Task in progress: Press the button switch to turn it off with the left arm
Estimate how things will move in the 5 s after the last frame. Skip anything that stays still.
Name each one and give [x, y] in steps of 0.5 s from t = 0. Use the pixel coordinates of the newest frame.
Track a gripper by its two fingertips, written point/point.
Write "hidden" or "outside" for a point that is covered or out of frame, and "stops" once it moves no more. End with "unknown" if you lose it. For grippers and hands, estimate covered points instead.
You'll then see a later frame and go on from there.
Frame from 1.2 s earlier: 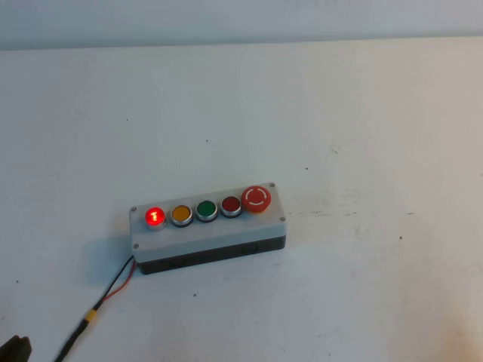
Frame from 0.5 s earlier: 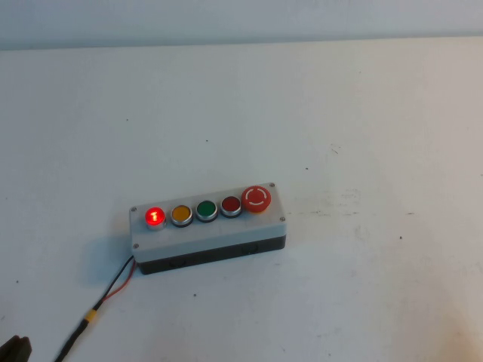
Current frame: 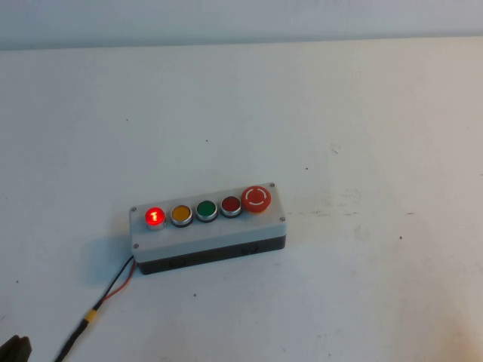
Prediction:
robot's left gripper: [21, 350]/[21, 350] [13, 313]/[13, 313] [50, 294]/[50, 294] [93, 247]/[93, 247] [149, 203]/[149, 203] [156, 211]/[156, 211] [156, 211]/[156, 211] [152, 196]/[152, 196] [78, 178]/[78, 178] [54, 248]/[54, 248] [17, 221]/[17, 221]

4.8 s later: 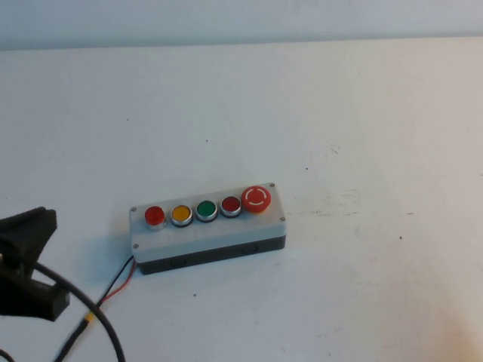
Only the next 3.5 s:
robot's left gripper: [47, 222]/[47, 222] outside [26, 343]/[26, 343] [30, 352]/[30, 352] stops

